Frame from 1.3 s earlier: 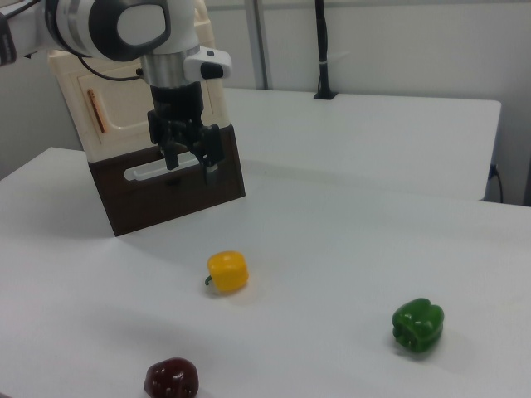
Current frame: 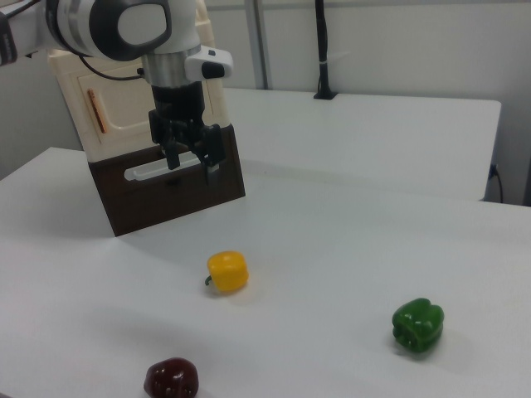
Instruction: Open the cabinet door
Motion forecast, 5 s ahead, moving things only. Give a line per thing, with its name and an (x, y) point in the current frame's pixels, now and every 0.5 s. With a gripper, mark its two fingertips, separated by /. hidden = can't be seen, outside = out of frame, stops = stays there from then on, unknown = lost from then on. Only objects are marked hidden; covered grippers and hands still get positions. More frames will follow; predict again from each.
gripper: (211, 182)/(177, 169) (211, 183)/(177, 170) (213, 182)/(179, 168) (214, 176)/(176, 162) (185, 151)/(144, 143) (149, 123)/(107, 119) (126, 121)/(88, 123) (121, 117)/(90, 118) (113, 114)/(85, 117) (103, 118)/(95, 119) (103, 118)/(95, 119)

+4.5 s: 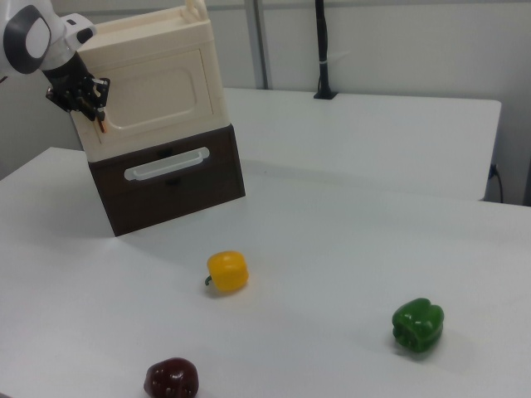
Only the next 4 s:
cream cabinet door with orange handle: (149, 97) (149, 97) (151, 99) (154, 102) (162, 104) (171, 106) (175, 107) (179, 107) (181, 107)
gripper: (104, 118)/(94, 119) (103, 118)/(95, 119) (104, 120)/(96, 122) (116, 136)/(109, 137) (164, 154)/(145, 155) (209, 172)/(167, 168) (222, 182)/(185, 171) stops

